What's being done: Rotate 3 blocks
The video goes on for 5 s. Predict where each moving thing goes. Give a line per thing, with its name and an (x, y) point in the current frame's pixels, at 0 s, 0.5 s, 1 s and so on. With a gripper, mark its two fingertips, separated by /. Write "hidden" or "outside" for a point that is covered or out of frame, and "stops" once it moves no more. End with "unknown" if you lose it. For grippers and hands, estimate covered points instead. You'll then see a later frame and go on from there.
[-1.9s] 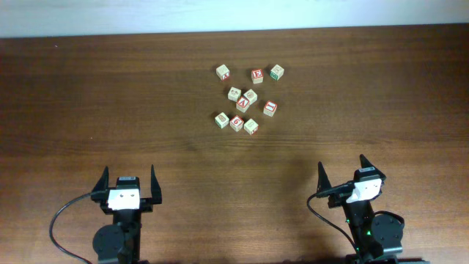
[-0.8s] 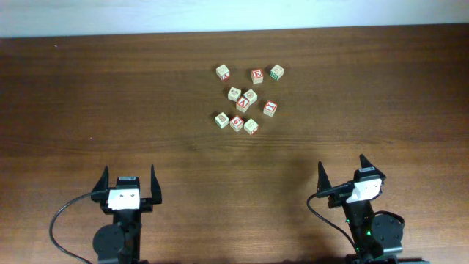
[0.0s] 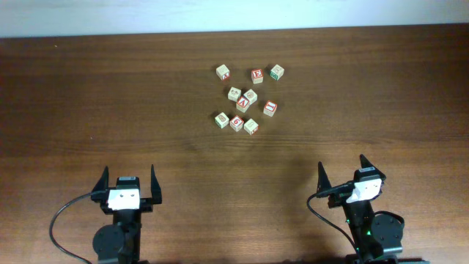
red letter I block: (270, 109) (270, 109) (270, 109) (270, 109) (270, 109) hidden hidden hidden hidden (268, 154) (273, 160)
robot's left gripper: (109, 168)/(151, 166) (109, 168)/(151, 166) (109, 168)/(151, 166) (117, 159)/(160, 164) (114, 115)/(156, 124) (135, 109)/(169, 111) (138, 112)/(171, 113) stops
robot's right gripper: (321, 164)/(359, 156) (321, 164)/(359, 156) (321, 163)/(359, 156) (321, 162)/(361, 148) (305, 133)/(339, 113) (249, 107)/(272, 97) (261, 99)/(284, 103) (265, 102)/(276, 104) (258, 109)/(266, 109) (272, 159)/(280, 158) (253, 98)/(268, 96)

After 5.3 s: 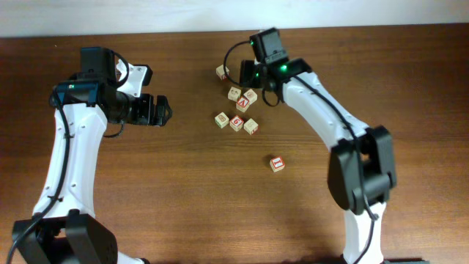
blue-faced wooden block: (251, 96) (251, 97) (252, 98) hidden (260, 98) (260, 137) (261, 165) stops
red letter A block: (243, 104) (242, 105) (241, 107) (241, 108) (241, 109) (240, 109) (240, 109) (244, 111) (247, 112) (247, 103) (244, 121)
robot's right gripper: (241, 72)/(259, 73) (246, 92)/(257, 95) (248, 87)/(260, 86) (245, 92)/(258, 90) (250, 99)/(257, 98) (250, 146)/(256, 144) (245, 139)/(263, 134) (233, 103)/(250, 94) (239, 114)/(252, 106) (239, 104)/(246, 100) (236, 122)/(244, 118)

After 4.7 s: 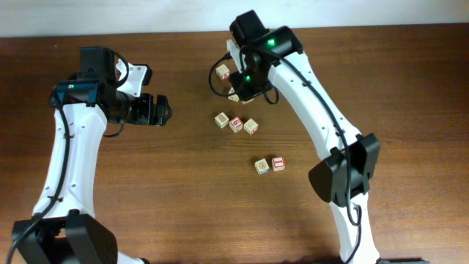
red letter I block: (278, 164) (278, 164) (278, 164) (278, 164) (278, 164) (278, 164) (274, 165) (270, 166) (257, 170) (250, 172) hidden
blue-faced wooden block: (262, 166) (262, 166) (262, 166) (262, 166) (262, 166) (262, 166) (260, 167) (258, 167) (246, 170) (239, 171) hidden
red letter A block: (246, 97) (243, 137) (240, 170) (241, 170) (241, 170) (241, 170) (241, 170) (241, 170) (233, 169) (228, 168) hidden
robot's left gripper: (138, 111)/(171, 113) (138, 111)/(171, 113) (138, 111)/(171, 113) (138, 111)/(171, 113) (138, 111)/(171, 113) (138, 111)/(171, 113) (157, 102)/(180, 103) (181, 121)/(181, 121) (195, 130)/(195, 130) (179, 120)/(179, 120) (163, 114)/(163, 114)
robot's right gripper: (241, 96)/(249, 91) (236, 149)/(244, 145) (233, 168)/(244, 162) (262, 127)/(279, 122) (285, 126)/(302, 123) (281, 148)/(298, 146) (287, 158)/(303, 157) (284, 164)/(300, 162) (266, 169)/(282, 165) (254, 162)/(269, 156) (234, 179)/(248, 175)

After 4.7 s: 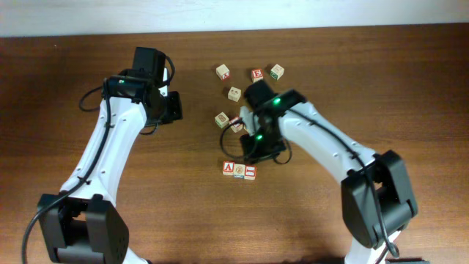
robot's left gripper: (170, 115)/(170, 115) (163, 115)/(163, 115) (163, 115)/(163, 115) (163, 116)/(164, 116) stops
robot's right gripper: (246, 162)/(255, 159) (235, 177)/(249, 174) (236, 180)/(250, 178) (239, 186)/(253, 184) (236, 182)/(249, 179) (236, 181)/(249, 179) (240, 181)/(251, 179) (240, 178)/(251, 175) (239, 175)/(250, 173) (247, 144)/(252, 143) (249, 148)/(252, 147)

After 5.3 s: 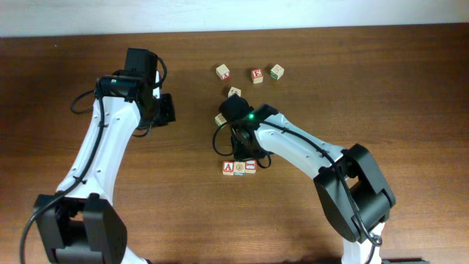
robot's left gripper: (160, 119)/(164, 119) (160, 119)/(164, 119) (160, 119)/(164, 118) (160, 119)/(164, 118) (160, 118)/(164, 118) (156, 120)/(156, 120) (188, 148)/(188, 148) (214, 168)/(214, 168) (220, 166)/(220, 166) stops
robot's right gripper: (248, 153)/(251, 152) (248, 156)/(250, 155) (247, 157)/(250, 157) (261, 158)/(271, 157) (257, 169)/(265, 168) (273, 156)/(277, 155) (269, 157)/(269, 157) (268, 163)/(268, 163) (266, 164)/(267, 164) (264, 166)/(264, 166) (257, 169)/(257, 169)

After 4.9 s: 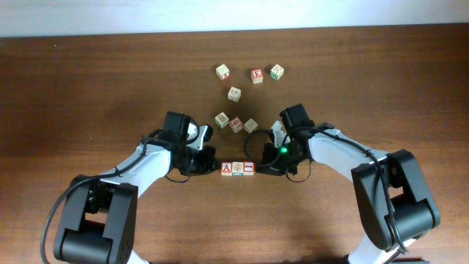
red letter I block: (248, 168) (248, 169) (246, 165) (243, 164) (239, 166) (233, 163) (228, 162) stops
blue-faced wooden block: (237, 169) (237, 169) (235, 167) (232, 166) (228, 167) stops
red letter A block: (226, 169) (226, 169) (224, 168) (221, 168) (218, 169) (216, 169) (221, 170) (224, 172) stops
robot's left gripper: (220, 166)/(220, 166) (220, 166)/(220, 166) (220, 166)/(220, 166) (218, 166)/(218, 166) (214, 166)/(214, 166) (213, 167)/(213, 167) (217, 168)/(217, 168) (211, 166)/(211, 166) (206, 154)/(206, 154) (147, 118)/(185, 117) (144, 118)/(183, 118)
robot's right gripper: (257, 169)/(257, 169) (254, 169)/(254, 169) (253, 167)/(254, 167) (250, 163)/(250, 163) (245, 167)/(245, 167) (240, 164)/(241, 164) (226, 166)/(226, 166) (226, 166)/(226, 166) (225, 163)/(225, 163) (286, 130)/(294, 128) (329, 165)/(367, 150)

